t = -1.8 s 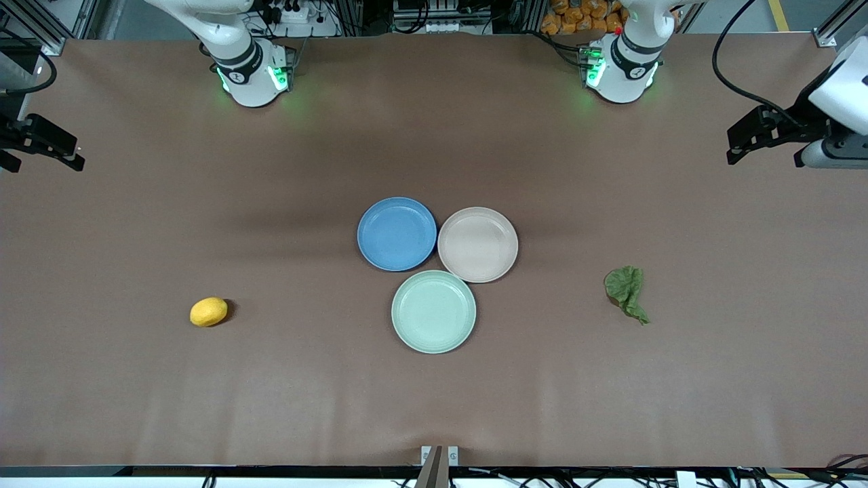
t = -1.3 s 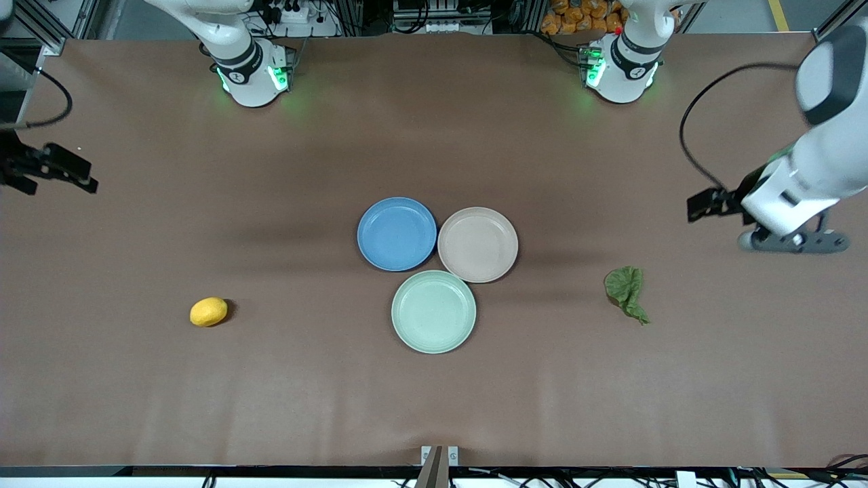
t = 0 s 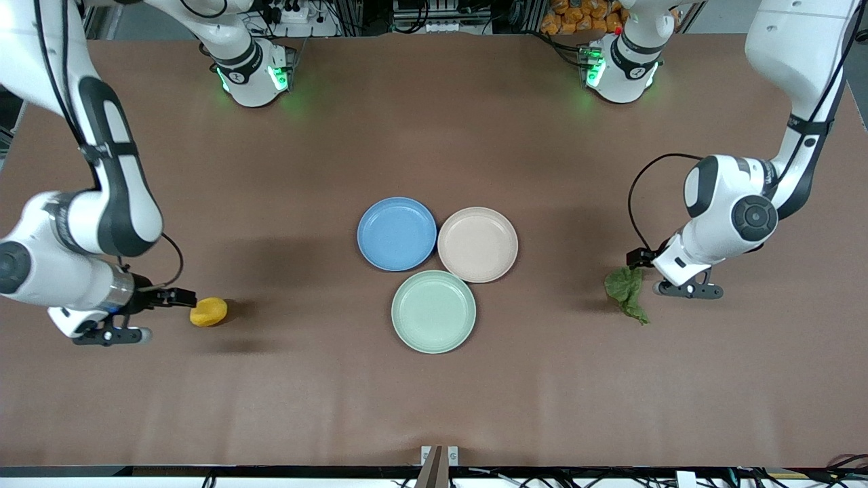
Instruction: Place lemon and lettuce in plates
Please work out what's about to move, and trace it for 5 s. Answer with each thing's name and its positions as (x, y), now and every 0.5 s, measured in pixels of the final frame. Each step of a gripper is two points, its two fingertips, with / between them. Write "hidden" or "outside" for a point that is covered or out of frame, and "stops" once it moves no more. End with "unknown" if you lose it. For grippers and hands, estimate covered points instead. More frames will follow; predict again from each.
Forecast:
yellow lemon: (209, 312) (209, 312) (211, 312) (218, 311) (237, 307) (278, 283) (320, 254) (363, 232) (409, 222) (402, 231) (399, 236)
green lettuce leaf: (625, 291) (625, 291) (627, 291) (628, 290) (623, 288) (589, 270) (564, 258) hidden hidden (495, 248) (495, 248)
robot's left gripper: (633, 267)/(670, 269) (623, 283)/(658, 286) (613, 288)/(641, 290) (627, 293)/(629, 293) (623, 292)/(624, 292) (597, 278)/(599, 278) (544, 254)/(546, 253) (500, 239)/(501, 239) (482, 254)/(501, 245) (511, 286)/(548, 272) (565, 292)/(607, 282)
robot's right gripper: (154, 305)/(193, 303) (180, 316)/(216, 315) (193, 314)/(228, 314) (198, 315)/(229, 314) (221, 310)/(253, 310) (261, 290)/(293, 294) (299, 252)/(333, 260) (348, 225)/(380, 238) (392, 216)/(421, 229) (386, 221)/(415, 235) (379, 229)/(410, 244)

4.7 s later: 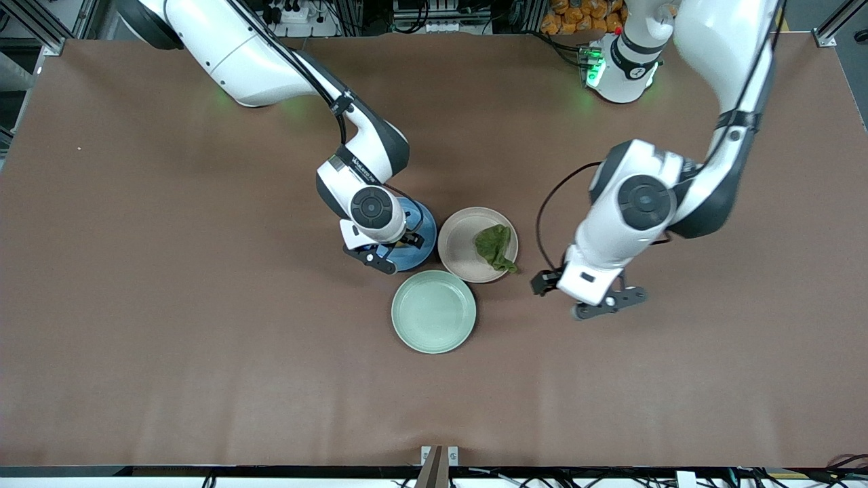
robot's left gripper: (541, 292)/(580, 280) (591, 288)/(636, 280) (664, 260)/(714, 254) (704, 217)/(760, 208) (727, 186)/(784, 175) (719, 170)/(779, 168) (728, 161)/(787, 165) (726, 158)/(785, 160) (724, 158)/(783, 158) (726, 158)/(785, 158) (731, 156)/(791, 156)
robot's right gripper: (380, 224)/(411, 239) (376, 235)/(407, 251) (335, 271)/(369, 286) (273, 296)/(308, 305) (250, 298)/(285, 304) (231, 283)/(269, 285) (219, 257)/(259, 258) (192, 250)/(234, 248) (158, 235)/(204, 232) (97, 209)/(147, 206) (38, 177)/(96, 174)

